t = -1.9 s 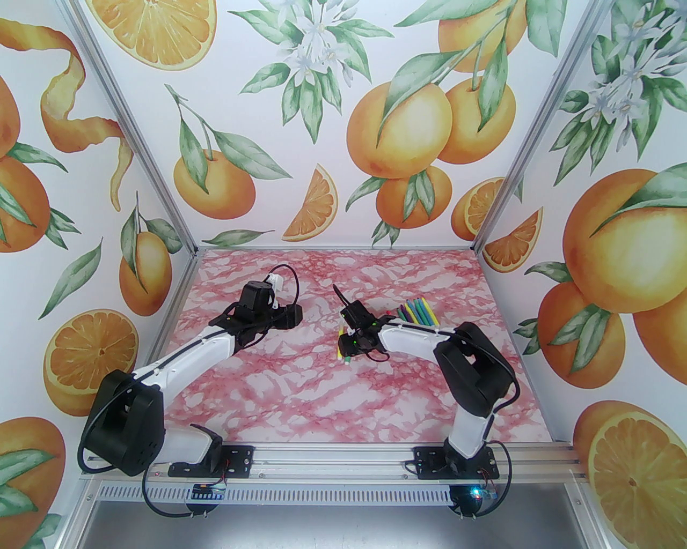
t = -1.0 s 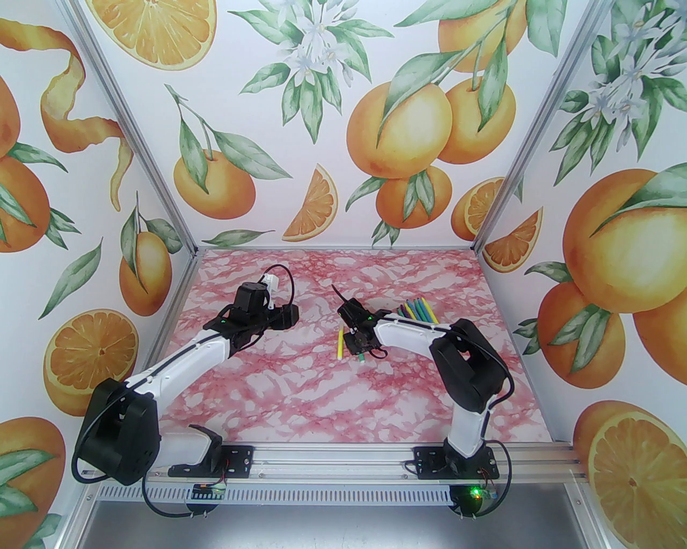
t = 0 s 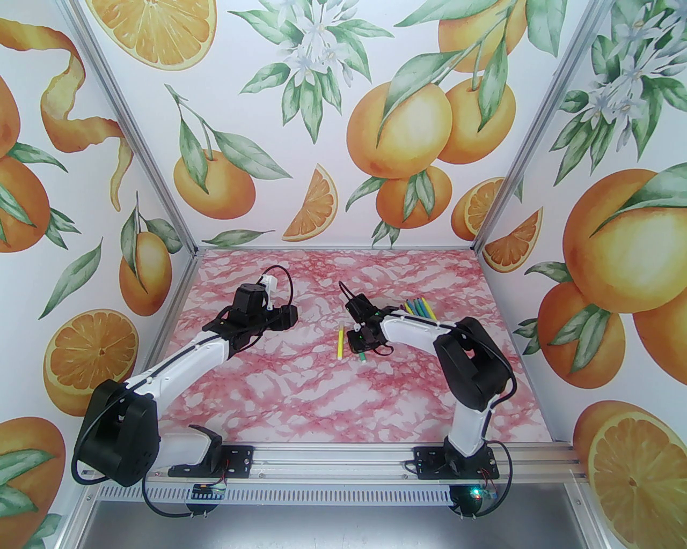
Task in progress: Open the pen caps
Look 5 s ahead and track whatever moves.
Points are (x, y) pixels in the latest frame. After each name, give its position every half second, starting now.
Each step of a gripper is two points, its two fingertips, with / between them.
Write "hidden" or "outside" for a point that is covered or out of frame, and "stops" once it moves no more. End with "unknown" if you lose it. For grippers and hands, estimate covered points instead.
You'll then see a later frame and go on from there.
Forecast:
green highlighter pen: (360, 344) (360, 344) (360, 345) (363, 350) (357, 345) (349, 342) (346, 340) (346, 337) (346, 333) stops
clear cap of green pen: hidden hidden hidden hidden (348, 329) (340, 327) (337, 324) (337, 321) (338, 317) stops
left gripper: (295, 311)/(296, 317) (295, 311)/(296, 317) (296, 311)/(297, 317) (302, 314)/(303, 321) (308, 311)/(310, 319) (319, 306)/(324, 313) (327, 303)/(333, 311) (333, 303)/(338, 311) stops
right gripper: (354, 346)/(363, 344) (356, 345)/(363, 343) (356, 344)/(363, 342) (359, 347)/(364, 345) (353, 344)/(359, 342) (346, 340)/(351, 338) (344, 339)/(348, 337) (343, 337)/(348, 333) (344, 334)/(348, 331) stops

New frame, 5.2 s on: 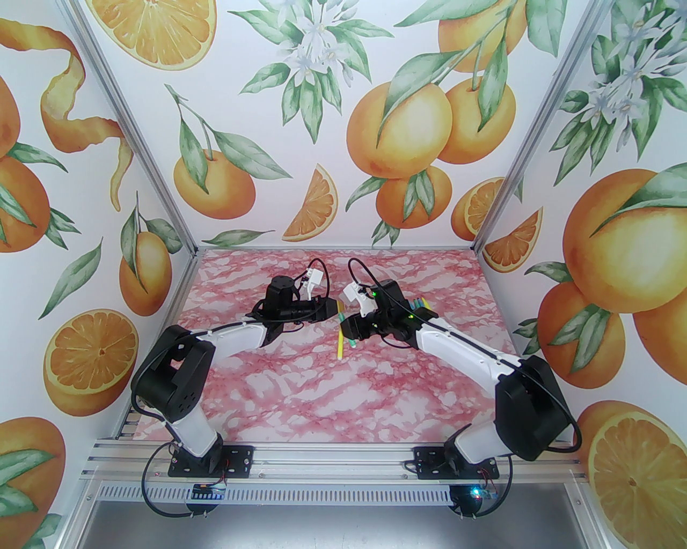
green highlighter pen: (348, 330) (349, 328) (349, 331) (349, 336) (350, 340) (354, 341) (365, 335) (376, 329) (383, 326) stops
clear cap of green pen: (340, 313) (340, 311) (340, 311) (329, 301) (318, 290) (311, 284) hidden hidden hidden hidden hidden
left gripper: (337, 303)/(342, 309) (339, 306)/(342, 308) (339, 307)/(342, 309) (328, 297)/(331, 300) (317, 288)/(319, 291) (311, 288)/(313, 291) (312, 301)/(313, 305) (313, 315)/(313, 319) (314, 326)/(314, 329) (316, 330)/(316, 334) (316, 332)/(316, 335)
right gripper: (345, 330)/(349, 328) (347, 332)/(351, 330) (348, 336)/(352, 333) (348, 340)/(353, 338) (349, 345)/(354, 342) (353, 345)/(358, 342) (362, 339)/(368, 337) (372, 333)/(378, 331) (379, 330)/(385, 329) stops

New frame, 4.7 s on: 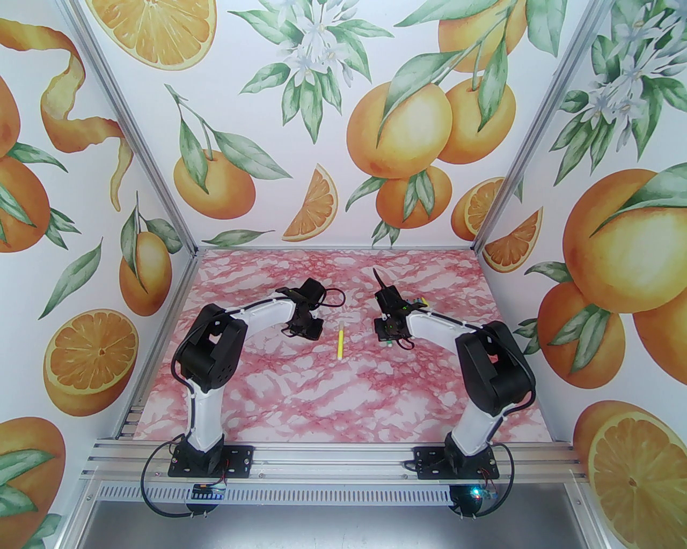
left gripper: (317, 332)/(317, 336) (316, 331)/(315, 335) (314, 330)/(314, 334) (313, 329)/(312, 333) (315, 326)/(314, 332) (317, 323)/(315, 330) (320, 317)/(319, 326) (304, 317)/(304, 326) (295, 317)/(295, 325) stops
right gripper: (383, 332)/(390, 331) (384, 332)/(390, 331) (384, 332)/(390, 331) (384, 332)/(391, 331) (383, 332)/(392, 331) (381, 332)/(393, 330) (378, 327)/(391, 325) (353, 338)/(364, 335) (338, 344)/(349, 341) stops

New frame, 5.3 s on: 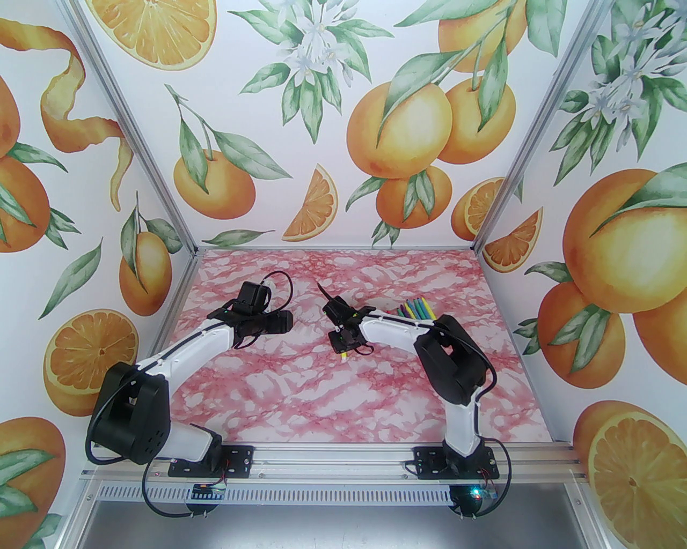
yellow highlighter pen: (342, 343) (343, 343) (343, 342) (344, 341) (350, 340) (343, 336) (341, 334) stops
clear cap of yellow pen: hidden hidden hidden hidden (341, 325) (334, 320) (332, 318) stops
left gripper: (291, 317)/(291, 325) (291, 317)/(291, 324) (292, 314)/(292, 322) (293, 313)/(293, 320) (297, 311)/(299, 319) (306, 305)/(310, 313) (314, 304)/(318, 312) (321, 304)/(326, 311) (325, 304)/(330, 311) stops

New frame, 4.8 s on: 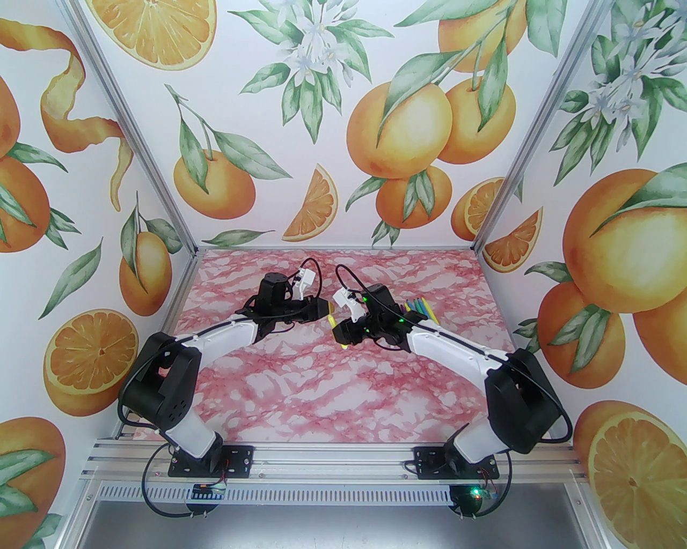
yellow highlighter pen: (337, 330) (337, 330) (338, 332) (335, 331) (340, 335) (345, 338) (352, 339) (371, 331) (379, 328) stops
clear cap of yellow pen: (330, 313) (330, 313) (330, 313) (324, 310) (316, 301) (307, 292) (301, 285) hidden hidden hidden hidden
left gripper: (328, 306)/(332, 310) (330, 307)/(332, 309) (330, 308)/(333, 310) (323, 307)/(326, 309) (315, 298)/(318, 300) (306, 289)/(309, 292) (302, 286)/(304, 290) (314, 308)/(315, 312) (320, 323)/(320, 326) (320, 329)/(320, 332) (319, 329)/(319, 332)
right gripper: (336, 335)/(340, 332) (336, 335)/(340, 332) (337, 338)/(341, 335) (334, 337)/(339, 333) (339, 340)/(344, 337) (345, 344)/(349, 340) (352, 345)/(357, 342) (368, 335)/(374, 334) (376, 331)/(382, 330) stops

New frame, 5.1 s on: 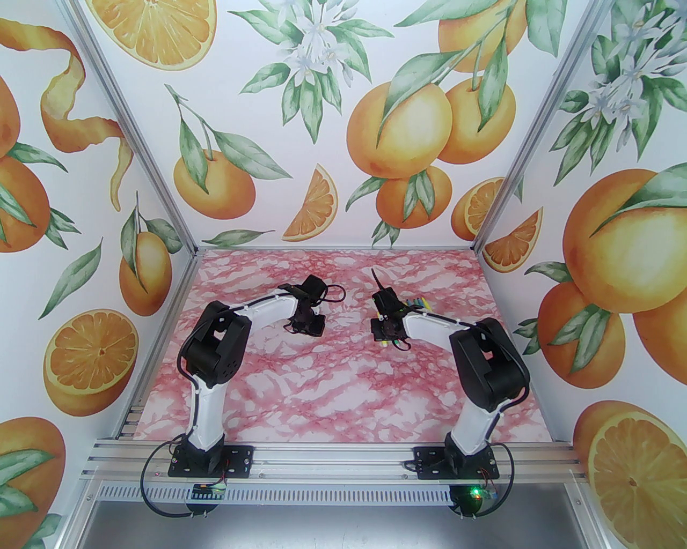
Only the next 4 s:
left gripper: (319, 329)/(319, 332) (319, 329)/(319, 332) (322, 325)/(321, 333) (324, 315)/(322, 325) (302, 306)/(302, 317) (244, 303)/(264, 309) (214, 308)/(252, 310) stops
right gripper: (379, 332)/(385, 331) (379, 332)/(385, 331) (377, 332)/(388, 331) (375, 326)/(389, 324) (378, 309)/(395, 305) (401, 303)/(430, 299) (416, 307)/(454, 305) (416, 310)/(459, 309) (414, 313)/(457, 313)

